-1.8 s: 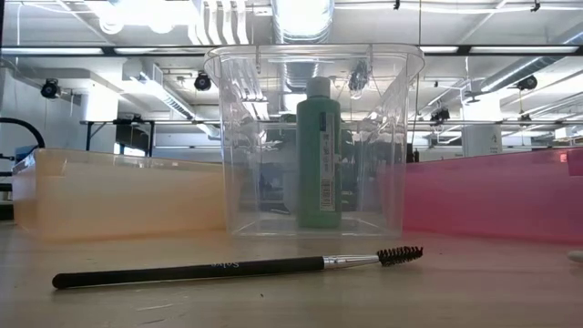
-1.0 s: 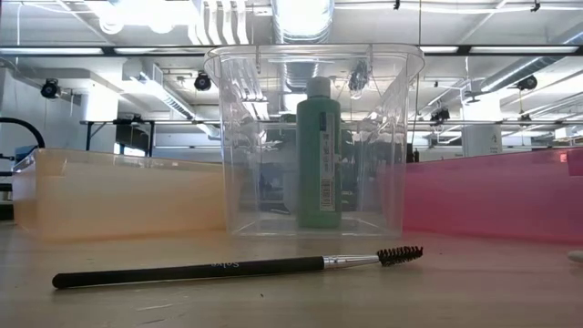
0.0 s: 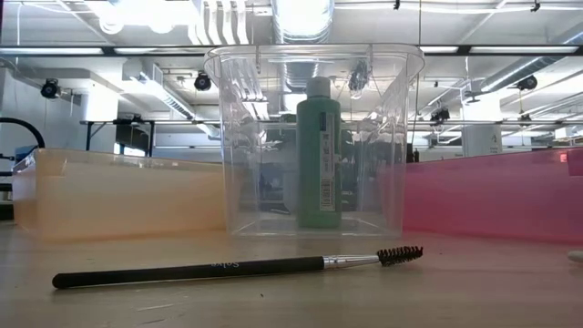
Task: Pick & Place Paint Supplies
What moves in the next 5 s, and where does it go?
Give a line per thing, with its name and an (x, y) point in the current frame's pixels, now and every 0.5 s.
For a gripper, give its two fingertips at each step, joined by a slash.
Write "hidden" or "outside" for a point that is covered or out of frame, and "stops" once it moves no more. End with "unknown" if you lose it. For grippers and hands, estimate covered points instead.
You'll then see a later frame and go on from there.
purple paint bottle: hidden hidden hidden (197, 9) (251, 11) (302, 14) (321, 24) (320, 36) (319, 52) (323, 78) (324, 104)
robot's left gripper: outside outside outside outside outside outside outside outside outside (315, 28)/(325, 12) (319, 45)/(331, 30)

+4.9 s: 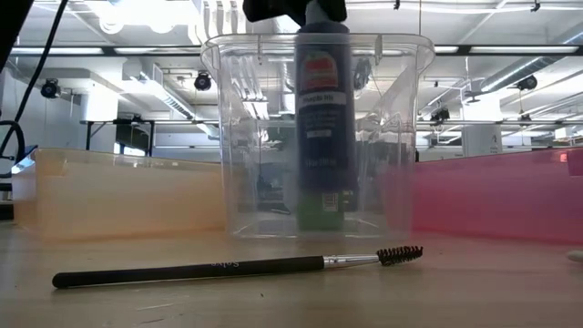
purple paint bottle: (325, 99) (322, 121) (328, 139) (327, 144) (326, 149) stops
robot's left gripper: (321, 37)/(333, 22) (320, 50)/(332, 36) (321, 68)/(334, 55) (319, 70)/(340, 49) (310, 39)/(331, 11) outside outside outside outside outside outside

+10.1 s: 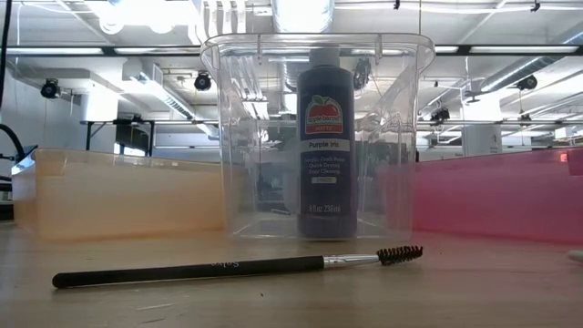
pink hair clip: hidden hidden hidden hidden hidden (530, 53) (510, 112) (495, 159) hidden hidden hidden
robot's right gripper: outside outside outside outside outside (522, 62)/(524, 62) (512, 142)/(514, 143) (477, 159)/(479, 160) (473, 160)/(486, 172) (446, 128)/(469, 153) (405, 16)/(414, 42)

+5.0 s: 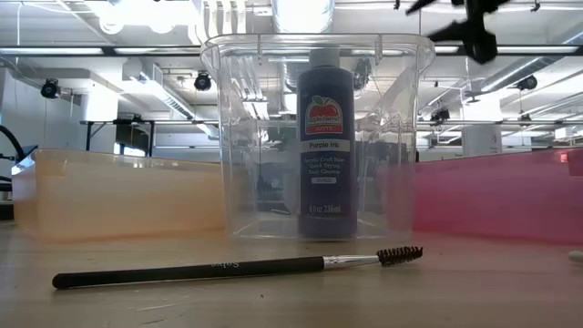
robot's right gripper: (405, 16)/(414, 42) outside/(427, 8) (428, 83)/(446, 84) (423, 158)/(442, 156) (435, 200)/(457, 201) (417, 204)/(439, 205) (421, 209)/(440, 210) (433, 216)/(438, 216) (434, 215)/(436, 215) (439, 199)/(441, 200) (442, 169)/(444, 169)

